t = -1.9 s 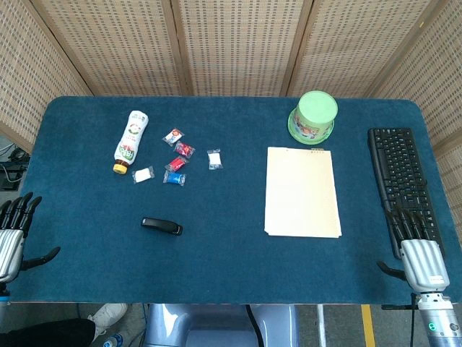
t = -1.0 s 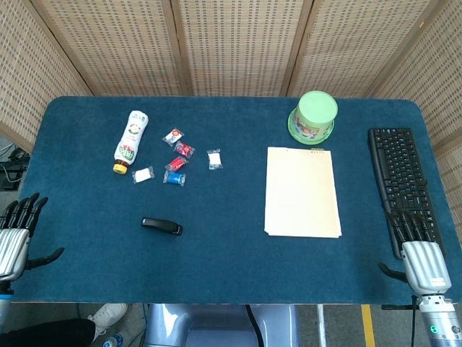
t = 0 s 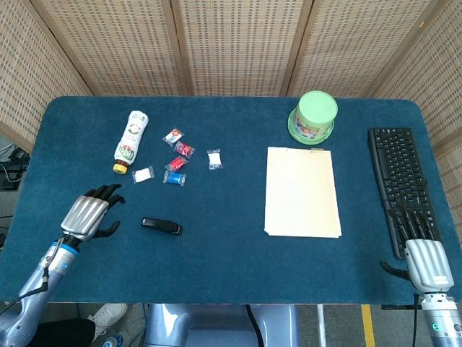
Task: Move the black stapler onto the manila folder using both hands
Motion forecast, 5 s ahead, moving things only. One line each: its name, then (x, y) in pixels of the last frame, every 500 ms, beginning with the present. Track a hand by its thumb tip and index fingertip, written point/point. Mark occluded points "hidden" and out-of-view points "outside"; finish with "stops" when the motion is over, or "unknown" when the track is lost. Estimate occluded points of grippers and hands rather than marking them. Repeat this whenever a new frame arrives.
black stapler: (162, 226) (162, 226) (162, 226) (164, 222) (187, 207) (217, 195) (239, 199) stops
left robot hand: (119, 222)/(124, 201) (141, 230)/(147, 206) (153, 234)/(158, 211) (161, 230)/(164, 215) (182, 215)/(185, 202) (214, 204)/(218, 191) (237, 207)/(244, 194) (240, 207)/(248, 178) (196, 197)/(208, 157) (116, 211)/(113, 165) (70, 247)/(60, 202)
right robot hand: (380, 262)/(389, 210) (383, 260)/(396, 208) (387, 259)/(401, 207) (388, 259)/(403, 207) (391, 258)/(407, 206) (395, 257)/(411, 204) (403, 257)/(421, 202) (401, 257)/(419, 202) (393, 257)/(410, 204) (381, 259)/(393, 206) (354, 252)/(358, 203)

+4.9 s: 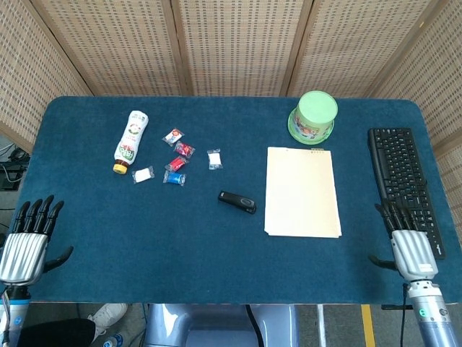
black stapler: (237, 202) (237, 202) (237, 202) (237, 202) (237, 202) (235, 203) (235, 204) (256, 197) (276, 198) (285, 197) (286, 201)
left robot hand: (72, 247)/(63, 202) (62, 248)/(48, 201) (65, 249)/(52, 202) (66, 248)/(54, 200) (67, 246)/(56, 199) (68, 246)/(58, 199) (69, 246)/(59, 199) (70, 247)/(61, 201) stops
right robot hand: (369, 256)/(375, 205) (296, 236)/(291, 197) (252, 234)/(241, 195) (237, 227)/(228, 190) (241, 218)/(234, 186) (239, 214)/(234, 190) (239, 211)/(236, 195) (259, 206)/(256, 189) (278, 208)/(277, 191) (288, 207)/(287, 190) (292, 209)/(290, 181)

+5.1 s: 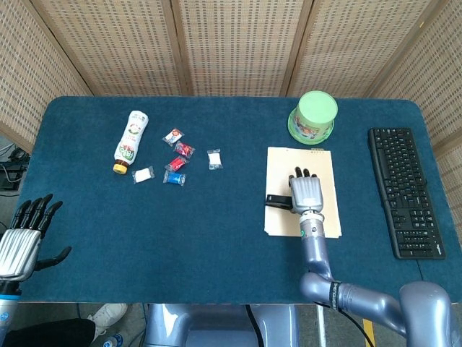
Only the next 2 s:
left robot hand: (71, 247)/(62, 202) (69, 246)/(58, 200) (61, 245)/(47, 197) (59, 248)/(42, 198) (62, 250)/(45, 200)
right robot hand: (292, 210)/(290, 179) (300, 208)/(299, 164) (313, 221)/(311, 173) (347, 253)/(349, 203) (357, 261)/(362, 211)

